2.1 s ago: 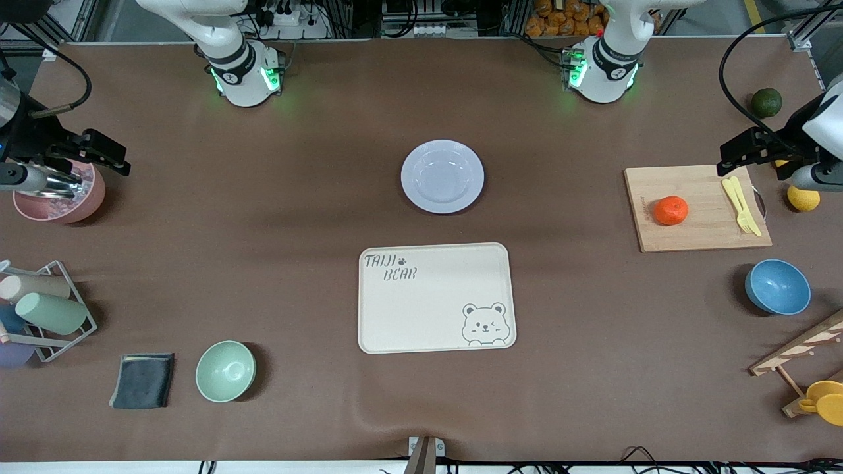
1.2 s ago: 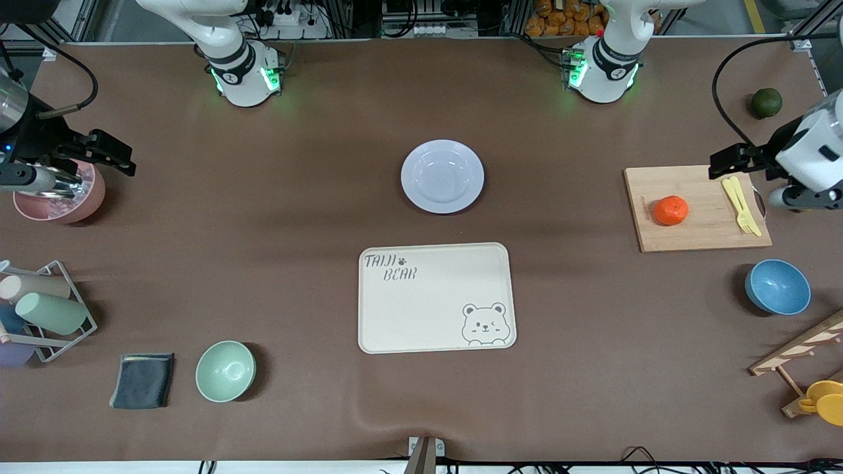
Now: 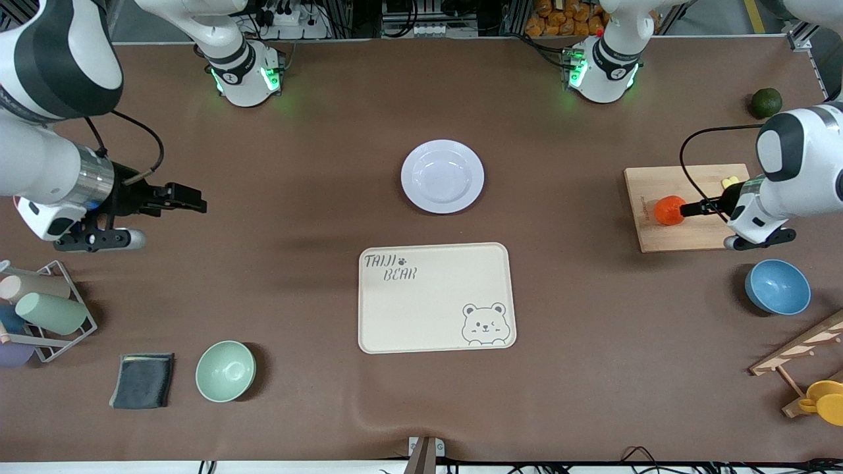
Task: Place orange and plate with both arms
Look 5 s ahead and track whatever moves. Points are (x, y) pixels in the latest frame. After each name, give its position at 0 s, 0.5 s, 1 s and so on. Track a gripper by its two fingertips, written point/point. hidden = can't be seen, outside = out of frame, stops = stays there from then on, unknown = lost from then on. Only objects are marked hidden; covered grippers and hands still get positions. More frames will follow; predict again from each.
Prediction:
orange: (670, 211) (670, 211) (670, 211) (670, 211) (670, 211) (673, 217) (637, 219) (563, 204) (498, 188) (464, 180) (439, 174)
robot's left gripper: (684, 211)/(720, 204) (677, 213)/(712, 207) (670, 216)/(705, 210) (665, 215)/(699, 210) (657, 217)/(686, 211) (661, 222)/(684, 218) (628, 227)/(653, 223) (553, 214)/(577, 203) (471, 190)/(492, 174) (435, 185)/(452, 169) (431, 190)/(455, 169)
robot's right gripper: (161, 211)/(203, 207) (175, 218)/(216, 214) (183, 220)/(224, 215) (217, 227)/(252, 225) (226, 228)/(259, 226) (225, 229)/(259, 227) (226, 230)/(259, 228) (226, 230)/(259, 228) (226, 230)/(259, 228) (226, 230)/(259, 228) (239, 238)/(272, 236)

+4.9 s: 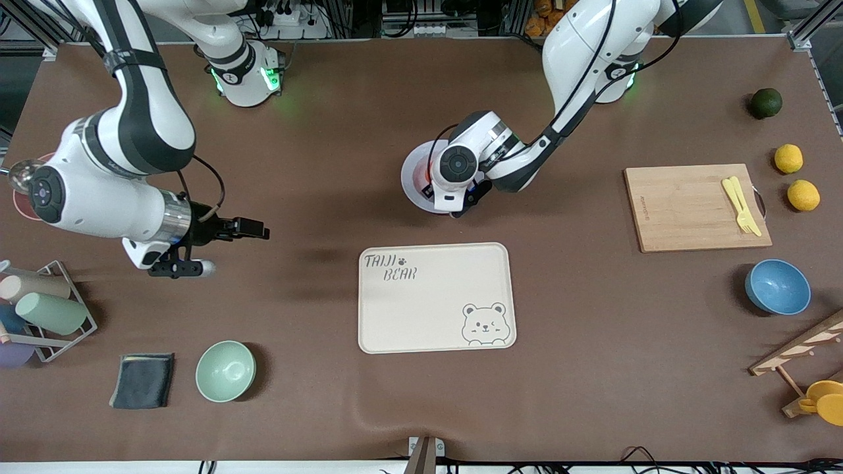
robot's left gripper: (432, 187)/(453, 167) (429, 204)/(453, 181) (476, 247)/(505, 219) (550, 259)/(589, 239) (601, 235)/(647, 218) (667, 217)/(716, 205) (699, 197)/(750, 187) (698, 184)/(749, 174) (698, 181)/(749, 172) (699, 179)/(751, 169) (705, 177)/(756, 166)
robot's right gripper: (232, 236)/(266, 234) (246, 236)/(278, 234) (246, 237)/(278, 235) (272, 230)/(303, 227) (302, 227)/(332, 224) (324, 216)/(349, 217) (340, 206)/(362, 205) (364, 202)/(384, 200) (390, 190)/(411, 188) (395, 180)/(417, 179) (412, 178)/(422, 177)

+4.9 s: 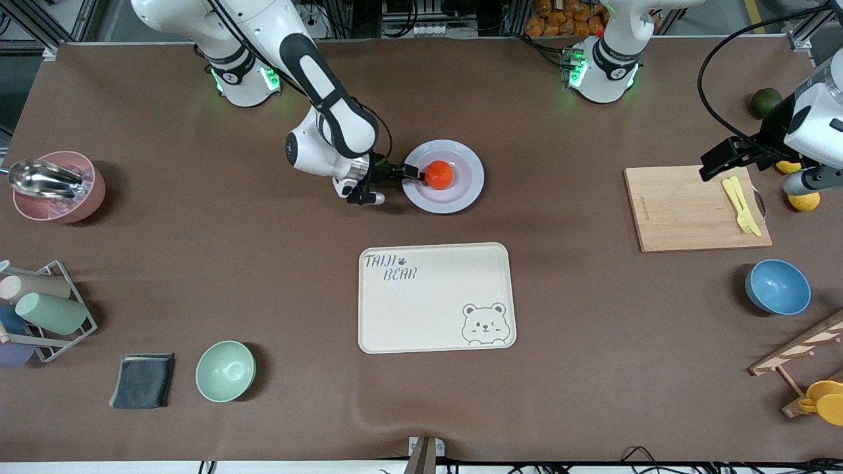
orange: (439, 174) (450, 187) (459, 205) (455, 236) (441, 276) (437, 287) stops
white plate: (443, 176) (452, 181) (461, 194) (462, 225) (448, 266) (444, 278) stops
robot's left gripper: (704, 177)/(756, 167) (705, 176)/(756, 166) (705, 175)/(757, 164) (706, 175)/(757, 164) (706, 175)/(757, 165) (705, 175)/(756, 165) (705, 175)/(756, 165) (704, 176)/(755, 165) (702, 177)/(753, 167) (685, 174)/(737, 167) (686, 175)/(738, 167)
robot's right gripper: (409, 177)/(423, 176) (421, 181)/(422, 181) (439, 190)/(441, 190) (423, 238)/(424, 238) (417, 277)/(418, 276) (412, 285)/(414, 284) (387, 301)/(407, 293) (351, 318)/(378, 304) (314, 322)/(342, 306) (270, 306)/(304, 290) (222, 280)/(262, 267)

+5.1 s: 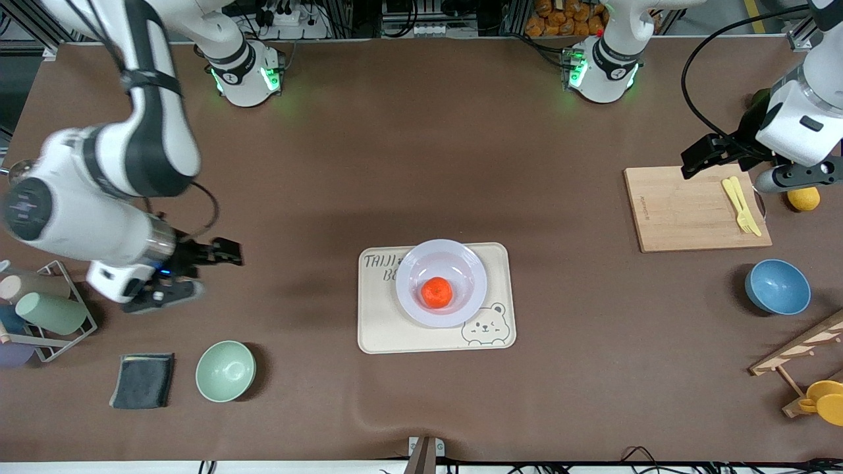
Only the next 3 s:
robot's right gripper: (200, 273)/(241, 261) (99, 212)/(146, 200) (72, 163)/(124, 159) (71, 171)/(124, 167) (76, 174)/(128, 170) (76, 178)/(129, 174) (76, 180)/(129, 177)

